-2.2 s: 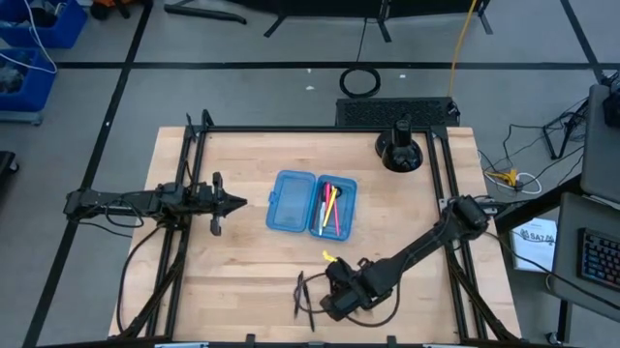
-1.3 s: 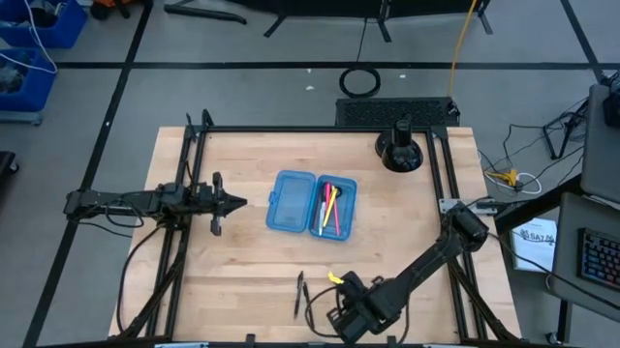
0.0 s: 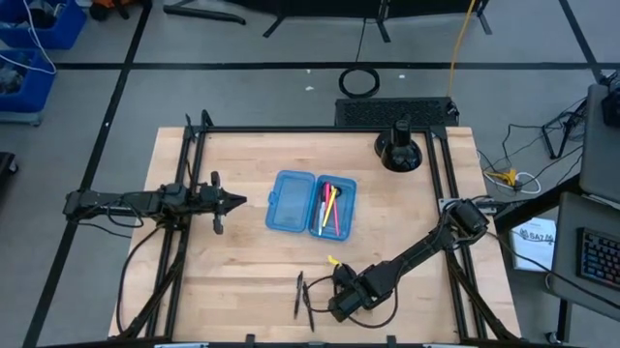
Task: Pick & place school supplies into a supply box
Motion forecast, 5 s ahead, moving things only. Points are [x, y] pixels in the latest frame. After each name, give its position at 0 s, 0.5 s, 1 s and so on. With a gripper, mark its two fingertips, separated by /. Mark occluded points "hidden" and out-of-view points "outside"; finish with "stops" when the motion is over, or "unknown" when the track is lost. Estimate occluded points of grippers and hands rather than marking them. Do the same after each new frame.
robot's right gripper: [360, 301]/[367, 295] [368, 294]/[373, 290] [377, 296]/[380, 292] [384, 294]/[385, 293] [365, 288]/[366, 287] [339, 279]/[340, 278] [325, 220]/[326, 219] [336, 213]/[337, 213] [337, 206]/[338, 206] [332, 211]/[336, 211] [330, 205]/[337, 205]

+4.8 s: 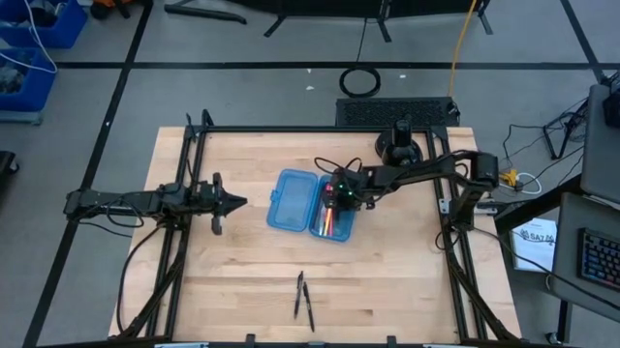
robot's left gripper: [247, 200]/[247, 202] [248, 203]/[248, 205] [248, 203]/[248, 205] [248, 196]/[248, 198] [246, 208]/[246, 210] [246, 200]/[246, 202] [248, 179]/[248, 181] [276, 230]/[277, 232] [292, 283]/[294, 284] [295, 291]/[304, 297] [292, 294]/[303, 301]
robot's right gripper: [331, 209]/[338, 209] [327, 207]/[333, 205] [341, 229]/[341, 229] [357, 229]/[357, 229] [386, 212]/[386, 212] [395, 220]/[395, 220] [396, 227]/[396, 227] [393, 220]/[393, 220] [396, 217]/[396, 217] stops

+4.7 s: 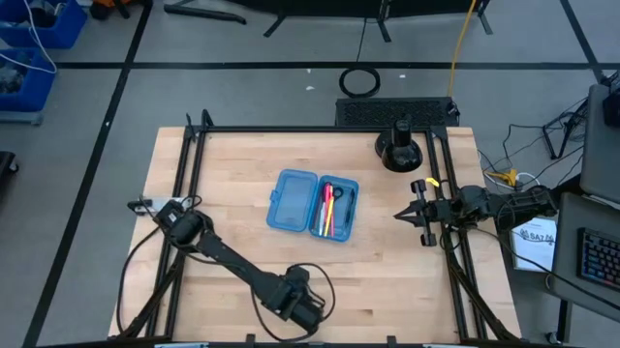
gray and black pen: hidden hidden hidden hidden [298, 272] hidden hidden hidden hidden hidden [326, 213]
robot's left gripper: [291, 294]/[303, 301] [290, 297]/[301, 304] [281, 297]/[291, 303] [291, 297]/[293, 298] [295, 276]/[297, 277] [315, 239]/[317, 240] [337, 208]/[339, 209] [325, 212]/[326, 213] [323, 210]/[325, 211] [326, 215]/[331, 217] [326, 208]/[334, 212]

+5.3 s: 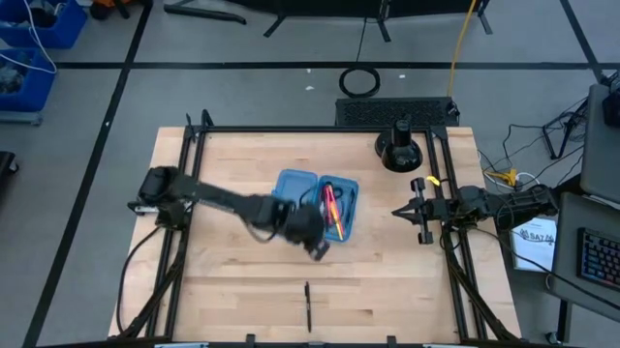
black pen: [308, 306] [308, 306] [308, 306] [308, 306] [308, 306] [308, 306] [306, 306] hidden hidden [315, 269] [320, 216]
robot's left gripper: [314, 233]/[321, 240] [306, 292]/[312, 297] [309, 312]/[315, 316] [303, 312]/[310, 315] [308, 310]/[315, 312] [302, 308]/[308, 311] [289, 305]/[295, 308] [295, 303]/[297, 305] [301, 296]/[302, 297] [317, 269]/[318, 270] [327, 208]/[328, 209]

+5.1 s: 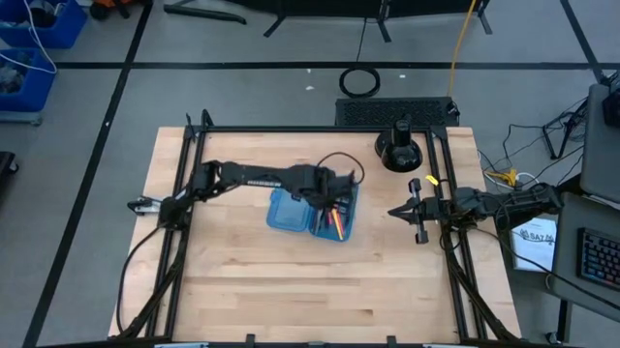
blue plastic supply box: [313, 205] [313, 205] [311, 204] [311, 204] [311, 204] [311, 204] [311, 199] [311, 189] stops
slim dark pen: [350, 206] [350, 206] [347, 208] [347, 208] [347, 208] [347, 208] [349, 199] [346, 187] stops
gray and black pen: [326, 213] [326, 213] [325, 211] [325, 211] [325, 211] [325, 211] [326, 204] [326, 193] stops
black pen: [321, 206] [318, 208] [318, 211] [319, 209] [319, 209] [319, 209] [321, 201] [321, 190] stops
yellow pencil: [336, 220] [336, 220] [335, 221] [338, 219] [338, 219] [338, 219] [340, 210] [339, 197] stops
pink pencil: [337, 212] [337, 212] [338, 212] [338, 211] [338, 211] [338, 211] [340, 204] [340, 192] stops
pink highlighter: [329, 204] [329, 204] [333, 205] [333, 205] [333, 205] [333, 205] [334, 199] [333, 188] stops
gray marker with red cap: [321, 211] [321, 211] [318, 211] [318, 211] [318, 211] [318, 211] [320, 204] [320, 193] stops
black-handled scissors: hidden hidden hidden hidden [330, 199] [330, 199] [330, 193] [327, 183] stops
robot's left gripper: [327, 203]/[328, 203] [318, 201]/[319, 201] [321, 204]/[325, 205] [321, 201]/[327, 207] [310, 248]/[311, 249] [334, 252]/[334, 252] [342, 235]/[342, 235] [343, 231]/[343, 231] [334, 254]/[334, 254] [325, 221]/[325, 222] [334, 211]/[334, 219]

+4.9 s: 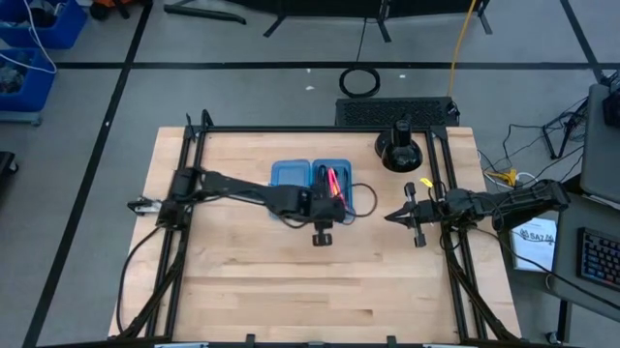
blue plastic supply box: [311, 189] [311, 189] [311, 189] [311, 189] [311, 205] [313, 219] stops
slim dark pen: [346, 187] [346, 187] [346, 187] [346, 187] [347, 200] [349, 214] stops
gray and black pen: [326, 193] [326, 193] [326, 193] [326, 193] [328, 209] [329, 223] stops
black pen: [321, 190] [321, 190] [321, 190] [321, 190] [321, 206] [322, 220] stops
yellow pencil: [339, 197] [339, 197] [339, 197] [339, 197] [340, 215] [342, 229] stops
pink pencil: [340, 192] [340, 192] [340, 192] [340, 192] [340, 206] [342, 220] stops
pink highlighter: [333, 188] [333, 188] [333, 188] [333, 188] [333, 204] [334, 219] stops
gray marker with red cap: [320, 193] [320, 193] [320, 193] [320, 193] [321, 211] [322, 225] stops
black-handled scissors: [327, 183] [327, 183] [327, 183] [327, 183] [328, 198] [329, 210] stops
robot's left gripper: [333, 212]/[333, 217] [334, 209]/[333, 223] [332, 210]/[332, 219] [331, 219]/[331, 222] [331, 238]/[331, 239] [333, 252]/[333, 253] [333, 250]/[333, 256] [341, 240]/[341, 254] [328, 246]/[327, 247] [314, 214]/[314, 214] [268, 204]/[268, 204]

